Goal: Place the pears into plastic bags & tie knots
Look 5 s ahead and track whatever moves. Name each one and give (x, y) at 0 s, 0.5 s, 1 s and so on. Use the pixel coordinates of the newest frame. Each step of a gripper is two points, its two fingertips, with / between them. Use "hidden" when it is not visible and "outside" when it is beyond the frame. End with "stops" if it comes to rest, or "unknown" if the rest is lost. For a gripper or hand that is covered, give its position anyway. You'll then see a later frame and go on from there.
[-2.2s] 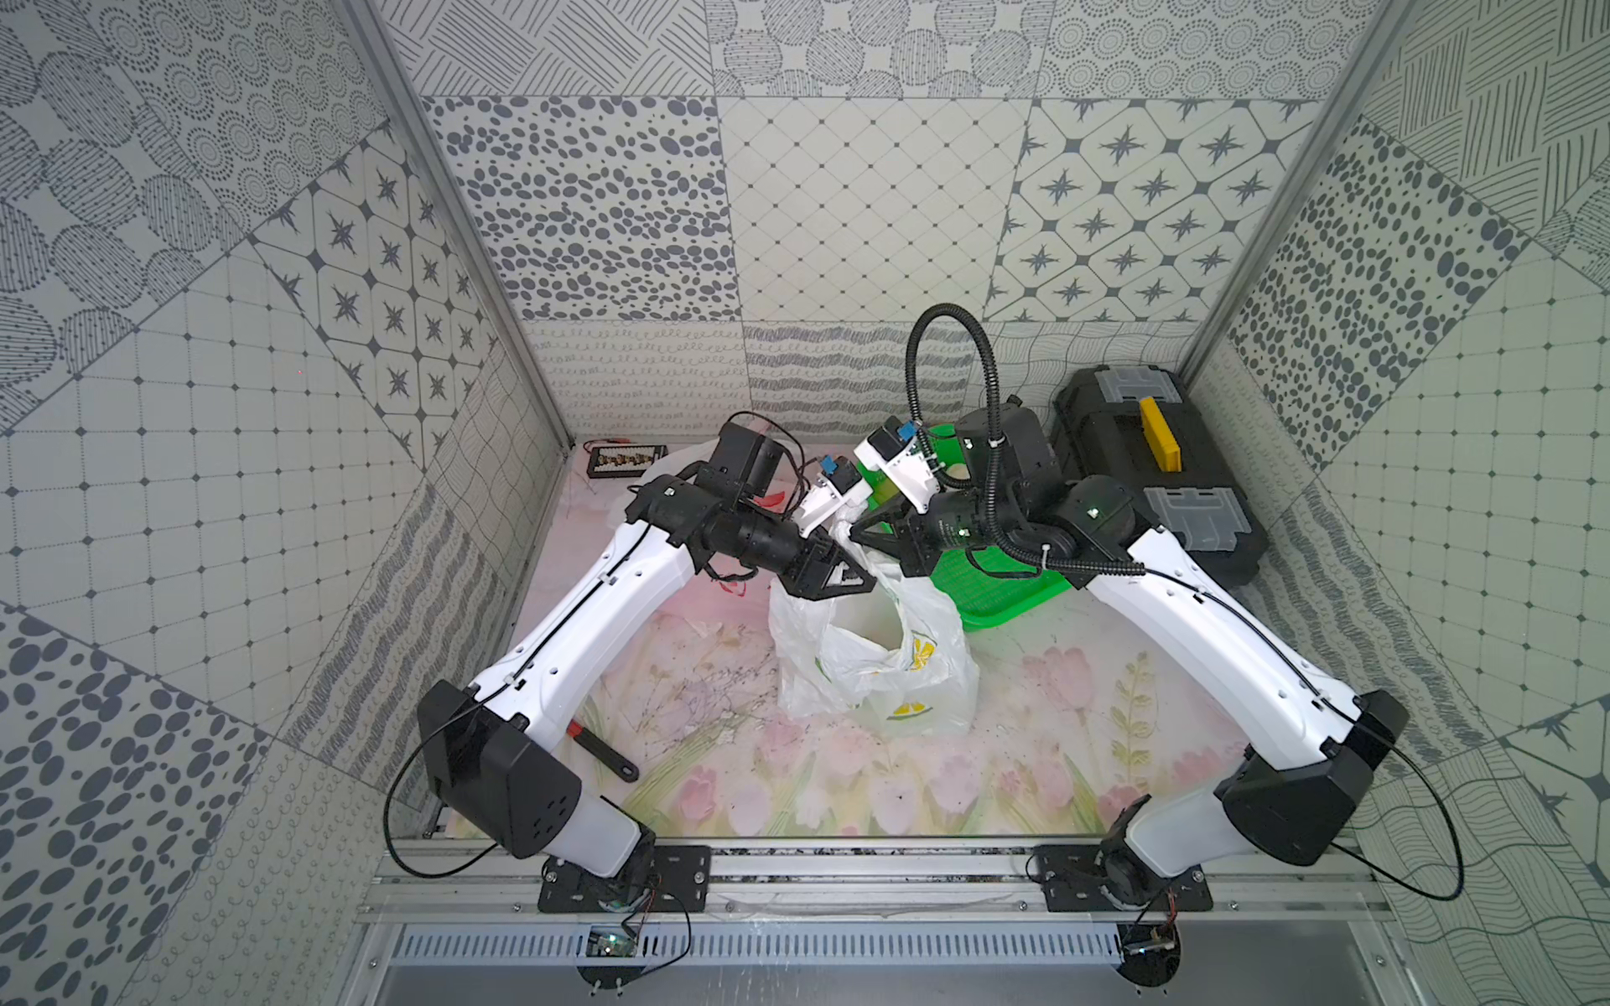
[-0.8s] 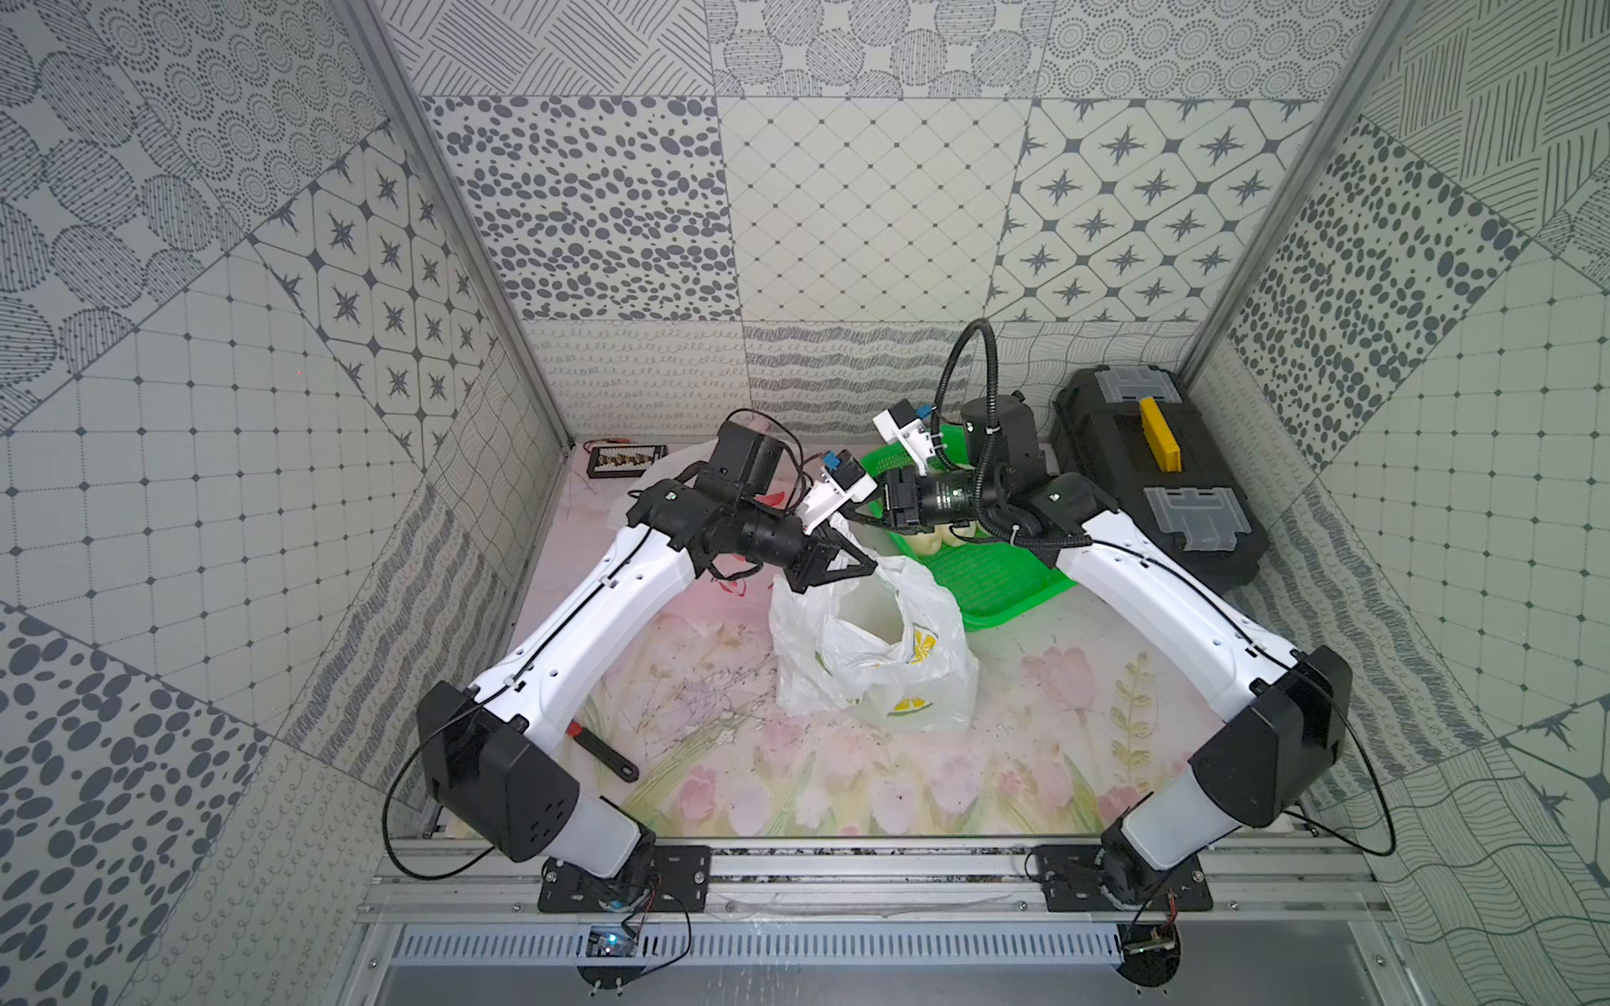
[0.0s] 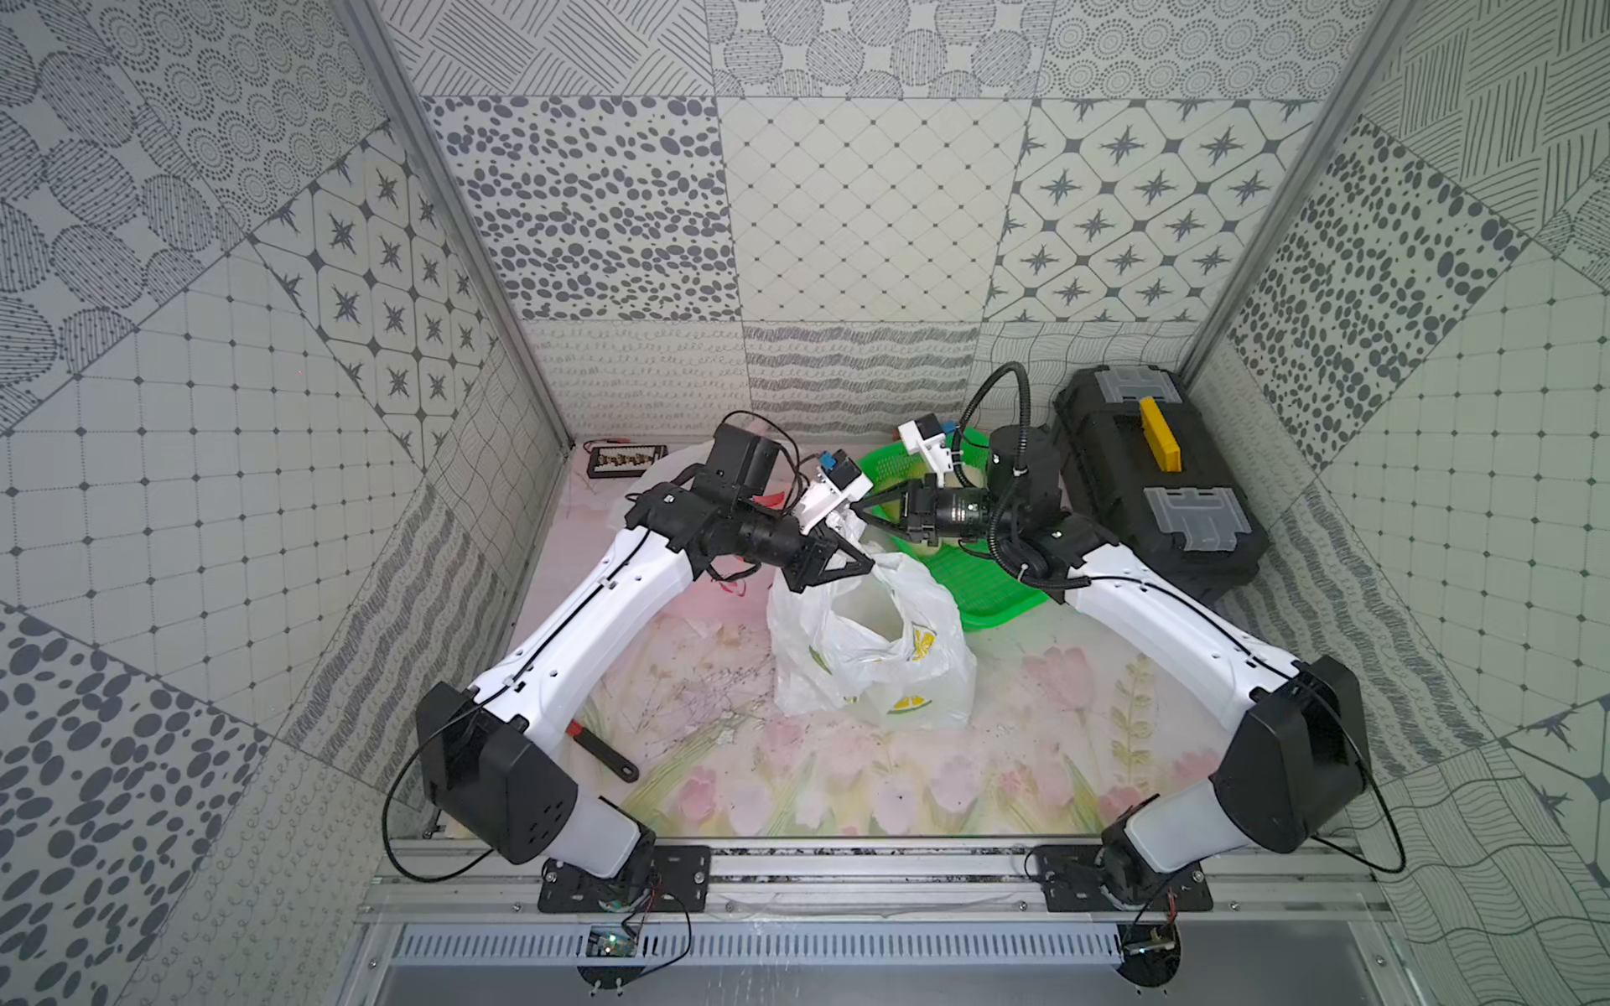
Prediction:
robot's right gripper: (852, 507)/(853, 508) (881, 506)/(881, 506) (859, 574)/(859, 574) (853, 590)/(853, 589) (862, 592)/(862, 592) (863, 597)/(863, 597) (856, 607)/(856, 607) (853, 614)/(854, 614) (862, 614)/(866, 604) (863, 606)/(876, 565) (850, 608)/(859, 581)

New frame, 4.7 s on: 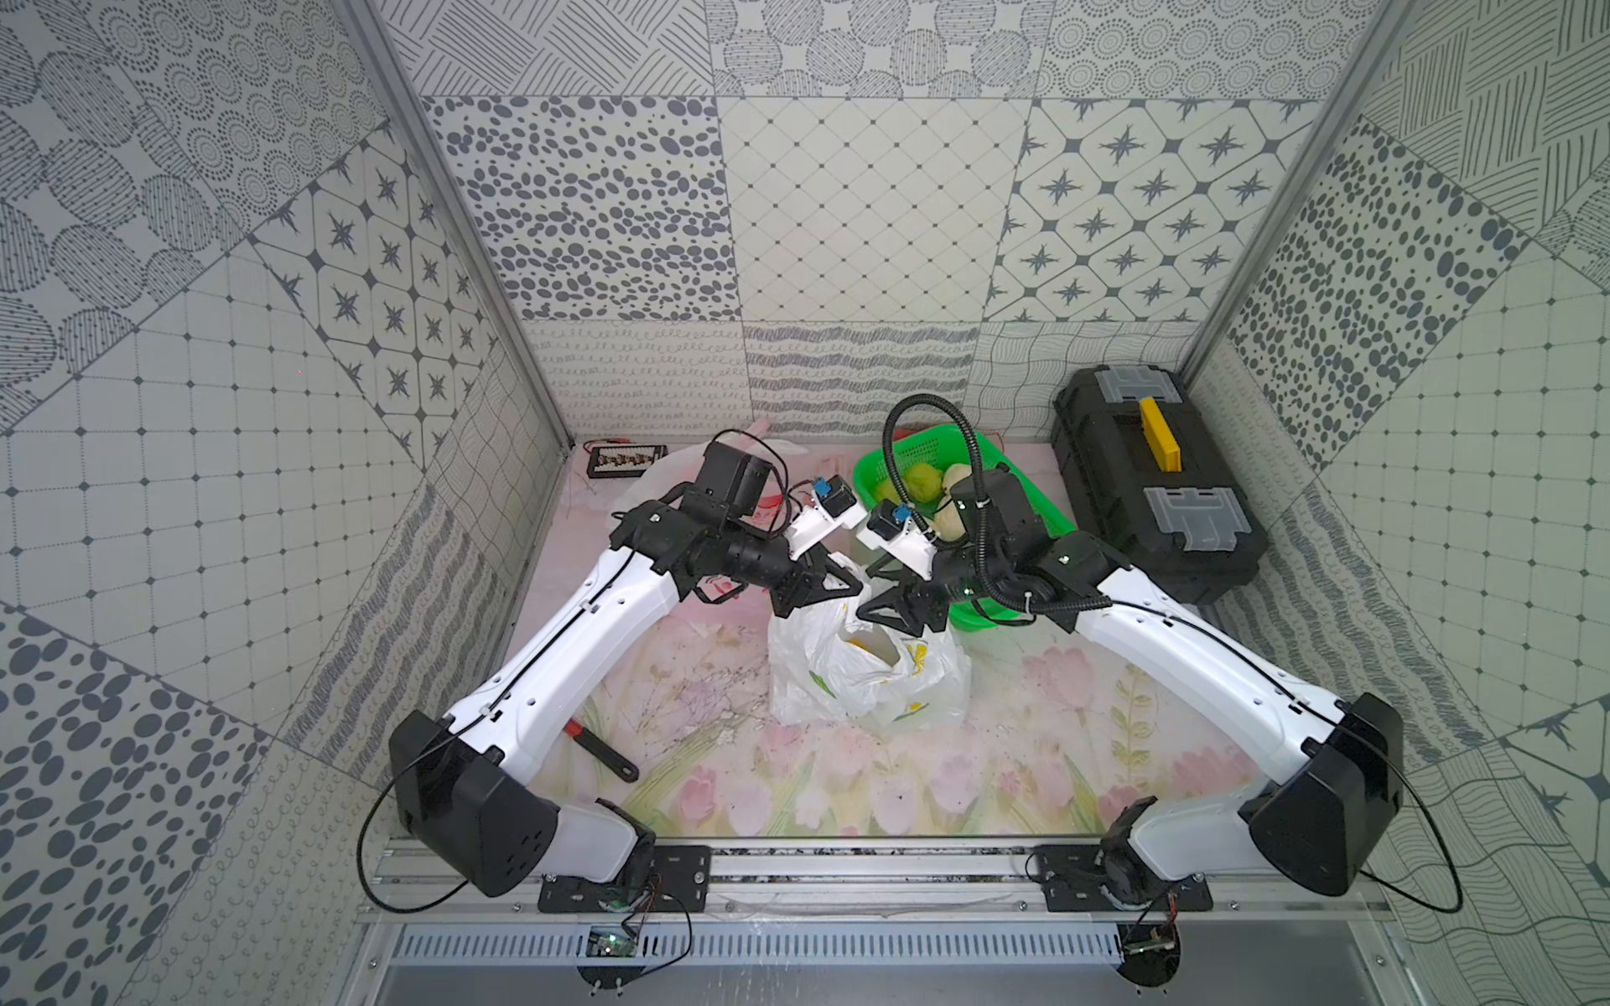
white plastic bag with lemon print: (868, 656) (866, 656) (863, 658) (844, 647) (834, 640) (830, 643) (828, 639) (828, 639) (828, 639) (838, 636) (850, 661)
robot's left gripper: (860, 589)/(860, 589) (861, 585)/(861, 586) (846, 597)/(854, 612) (853, 605)/(864, 626) (820, 562)/(832, 572) (835, 560)/(835, 560) (833, 552)/(833, 552) (829, 549)/(829, 549) (828, 550)/(828, 550) (821, 555)/(821, 555) (779, 605)/(779, 605)
robot's right gripper: (857, 614)/(867, 578) (847, 596)/(848, 594) (837, 571)/(838, 570) (840, 545)/(840, 544) (839, 552)/(840, 551) (835, 559)/(836, 559) (879, 574)/(895, 564) (868, 603)/(891, 603) (846, 591)/(861, 592) (912, 581)/(913, 581) (974, 640)/(975, 640)

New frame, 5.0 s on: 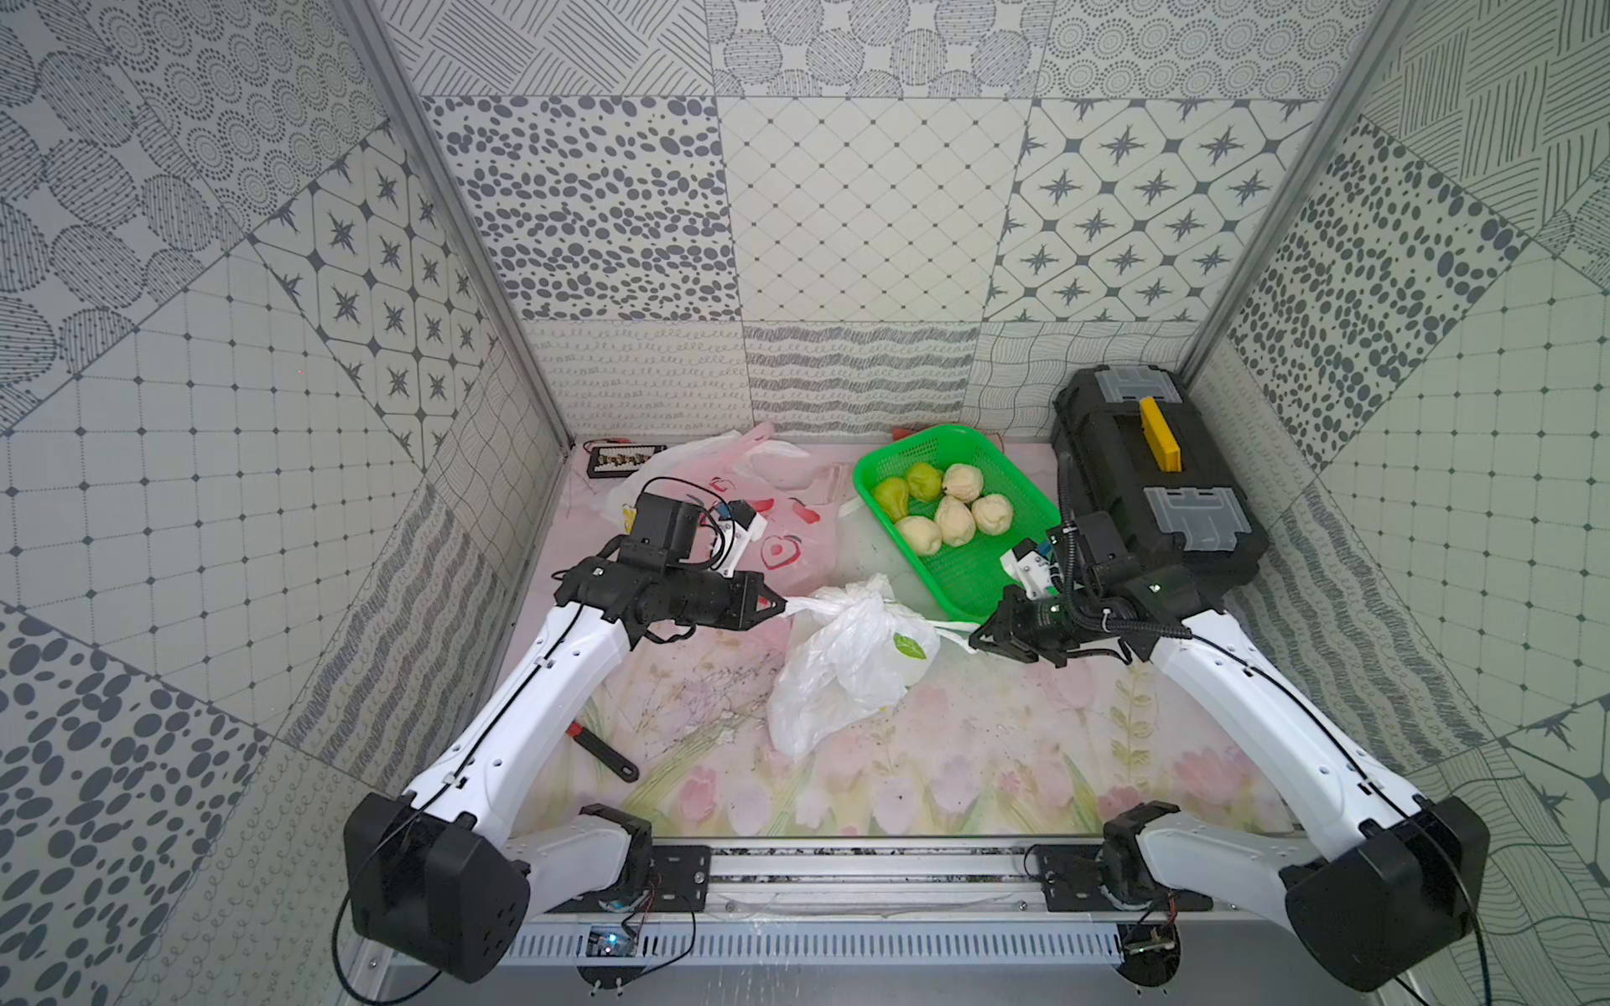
white plastic bag with lemon print: (850, 661) (844, 669) (842, 677) (913, 686) (984, 695) (1045, 675) stops
robot's left gripper: (779, 604)/(779, 604) (763, 619)/(763, 619) (727, 587)/(750, 585) (711, 578)/(735, 575) (710, 570)/(733, 567) (715, 569)/(743, 565) (756, 549)/(802, 558) (769, 577)/(769, 577) (769, 571)/(769, 571) (764, 554)/(792, 562) (654, 493)/(709, 489)
robot's right gripper: (974, 640)/(975, 640) (989, 657)/(989, 657) (918, 625)/(971, 614) (844, 661)/(871, 651) (1003, 670)/(1004, 670) (1096, 629)/(1125, 642) (1006, 582)/(1058, 581) (879, 572)/(920, 581) (833, 509)/(875, 536) (825, 499)/(825, 499) (829, 473)/(829, 472)

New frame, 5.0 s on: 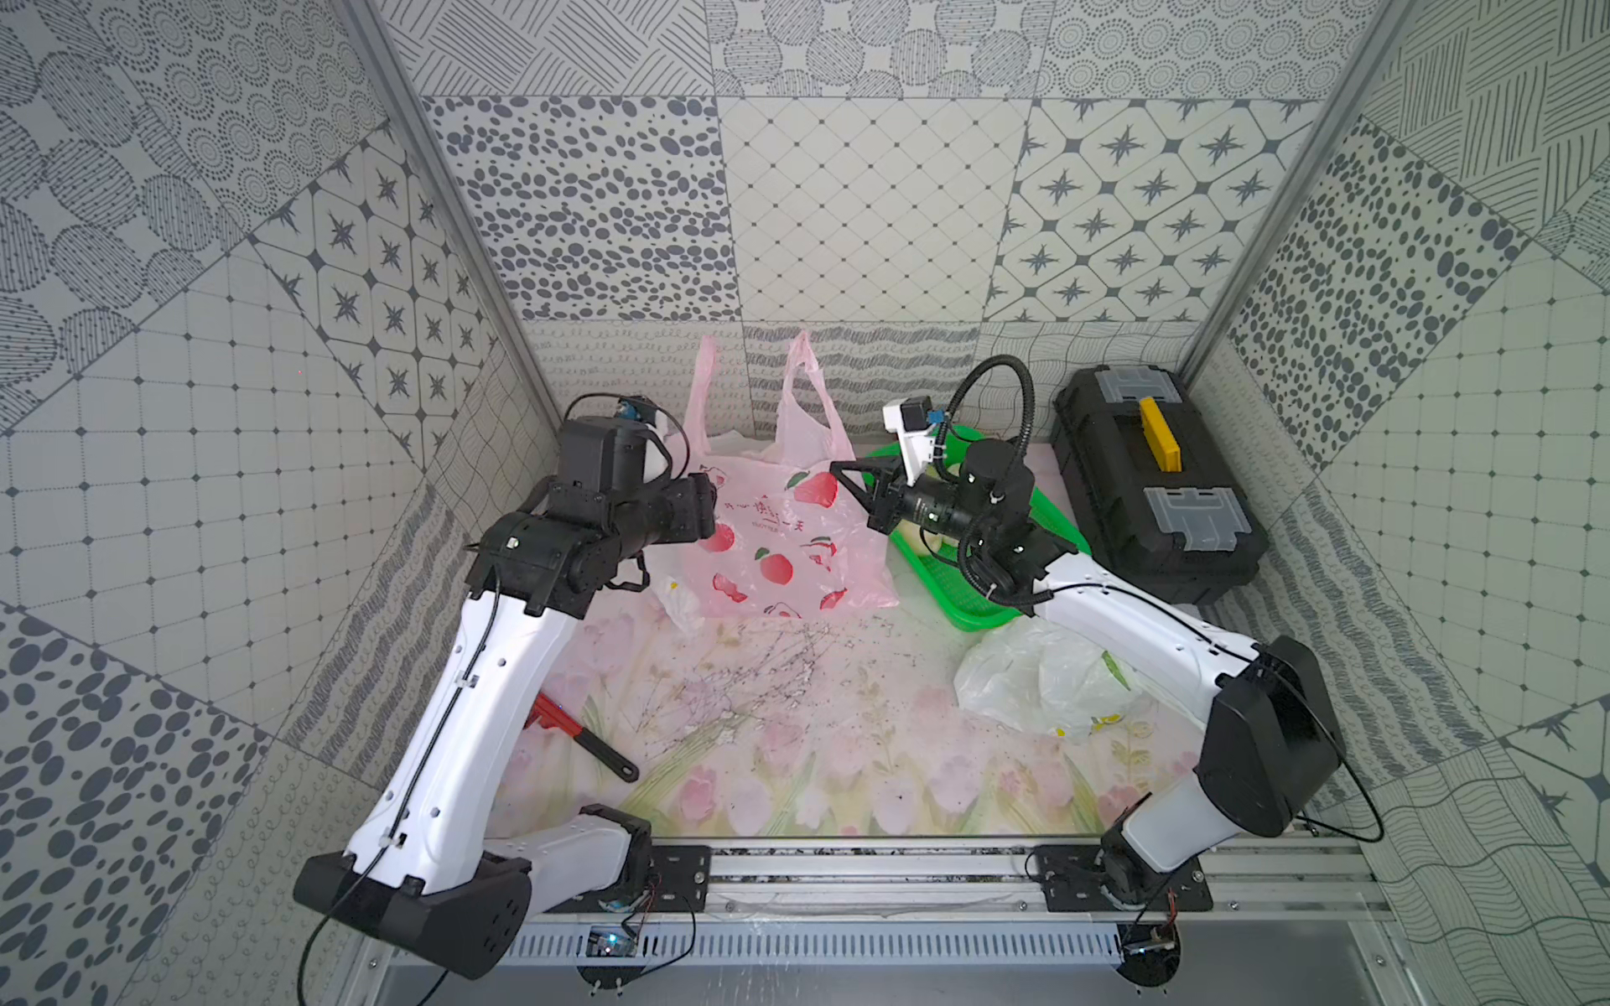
pink plastic bag with fruit print: (780, 521) (761, 548) (748, 555) (731, 562) (744, 563) (777, 589) (796, 606) (801, 614) (784, 603) (766, 592) (752, 575)
pale yellow pear: hidden hidden (956, 523) (956, 523) (956, 523) (956, 523) (909, 529) (843, 541) (830, 567) (818, 593) (810, 603)
robot's left gripper: (659, 496)/(714, 493) (644, 476)/(699, 465) (672, 458)/(672, 458) (676, 458)/(676, 458) (737, 451)/(737, 451) (759, 478)/(759, 478) (770, 491)/(770, 491) (798, 489)/(798, 489) (826, 489)/(826, 489) stops
robot's right gripper: (830, 469)/(830, 469) (817, 504)/(817, 504) (828, 515)/(836, 506) (954, 493)/(984, 509) (945, 500)/(987, 514) (935, 518)/(974, 529) (940, 518)/(969, 525) (831, 562)/(854, 558) (817, 571)/(833, 579) (838, 608)/(854, 617) (806, 601)/(824, 613)

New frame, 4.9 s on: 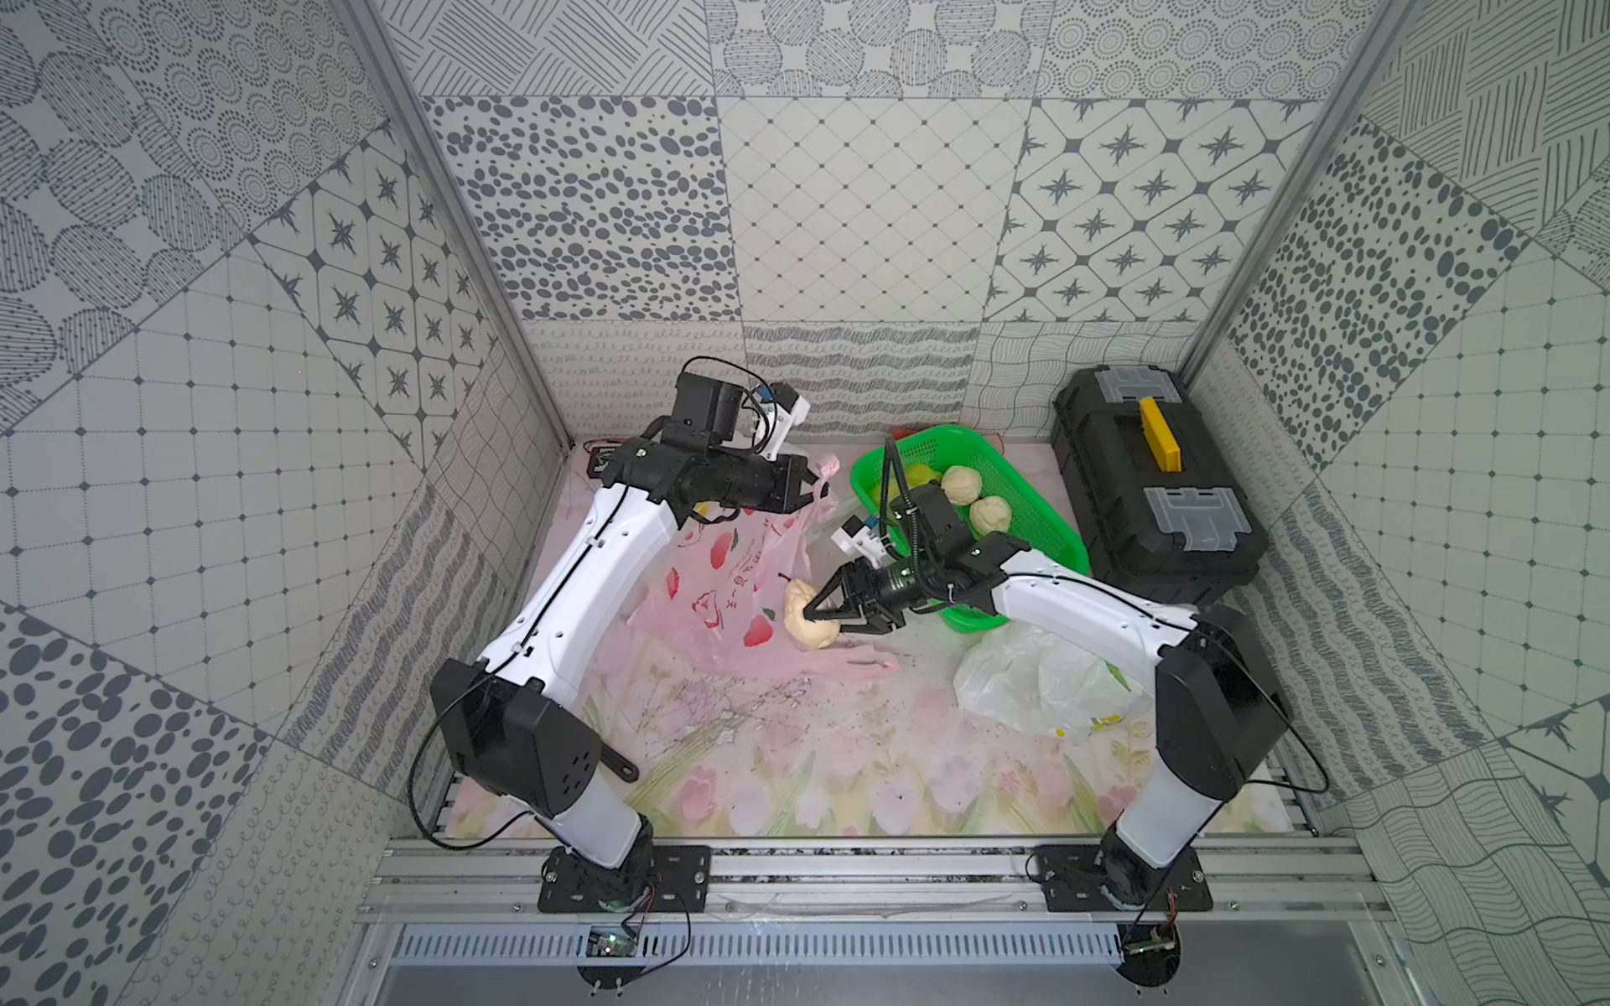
pink plastic bag with fruit print: (752, 583) (750, 543) (750, 563) (767, 611) (797, 674) (792, 687) (790, 691) (790, 692) (790, 664) (790, 625) (794, 586)
pale yellow pear: (808, 614) (820, 558) (846, 548) (845, 566) (848, 571) (850, 571) (877, 562) (889, 568) (891, 555) (866, 520) (850, 500)
robot's left gripper: (827, 491)/(827, 491) (825, 541)/(825, 541) (811, 515)/(811, 515) (820, 498)/(820, 498) (805, 510)/(841, 519) (794, 499)/(828, 512) (792, 524)/(823, 530) (798, 556)/(824, 564) (814, 560)/(814, 560) (841, 471)/(841, 471) (850, 451)/(850, 451)
robot's right gripper: (808, 614)/(825, 625) (817, 551)/(831, 565) (822, 539)/(833, 555) (846, 564)/(860, 577) (845, 572)/(861, 584) (849, 571)/(865, 585) (875, 565)/(892, 580) (888, 570)/(904, 586) (889, 569)/(905, 584) (870, 522)/(883, 517) (829, 509)/(842, 495)

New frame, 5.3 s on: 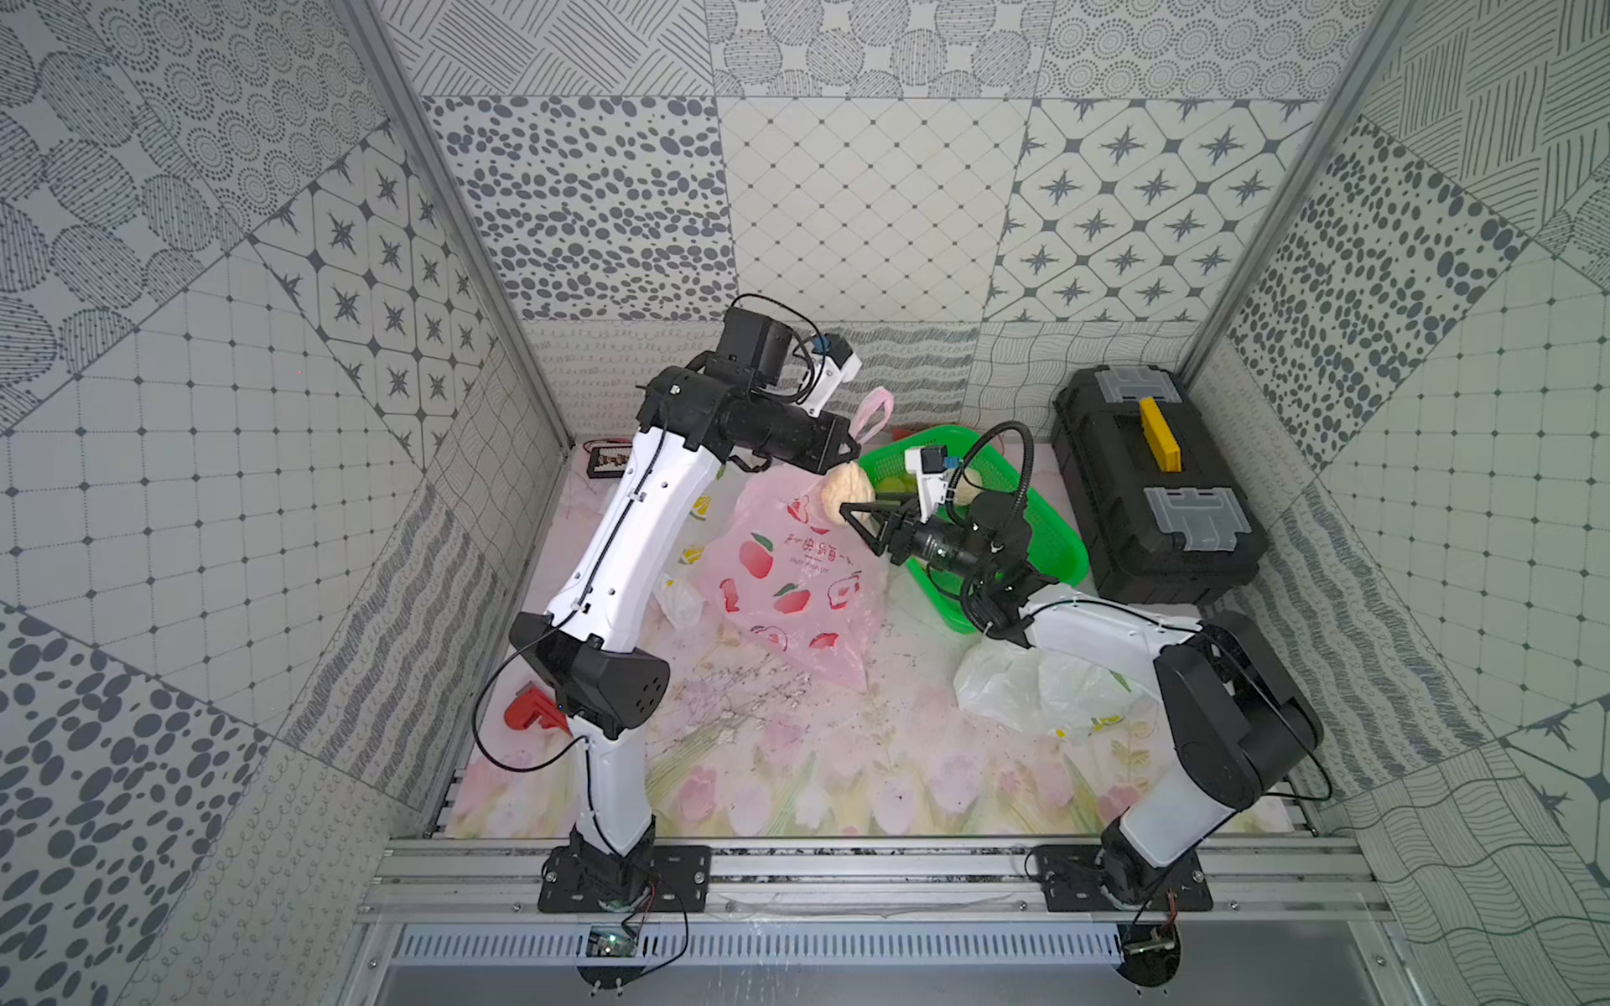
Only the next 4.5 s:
pink plastic bag with fruit print: (797, 561) (787, 575) (777, 589) (767, 604) (763, 604) (758, 604) (761, 604) (765, 604) stops
pale yellow pear: hidden hidden hidden hidden hidden (931, 546) (930, 546) (933, 549) (885, 562) hidden
robot's left gripper: (859, 453)/(859, 453) (853, 455)/(853, 455) (842, 446)/(842, 446) (866, 454)/(866, 454) (858, 484)/(858, 484) (828, 467)/(828, 467) (840, 468)/(840, 468) (848, 477)/(848, 477) (850, 468)/(850, 468) (867, 475)/(867, 475)
robot's right gripper: (845, 505)/(860, 497) (846, 478)/(860, 465) (823, 579)/(832, 562) (803, 581)/(817, 585) (815, 576)/(841, 584) (877, 545)/(910, 562) (925, 534)/(968, 549) (917, 533)/(947, 541) (894, 542)/(923, 548) (805, 554)/(826, 562)

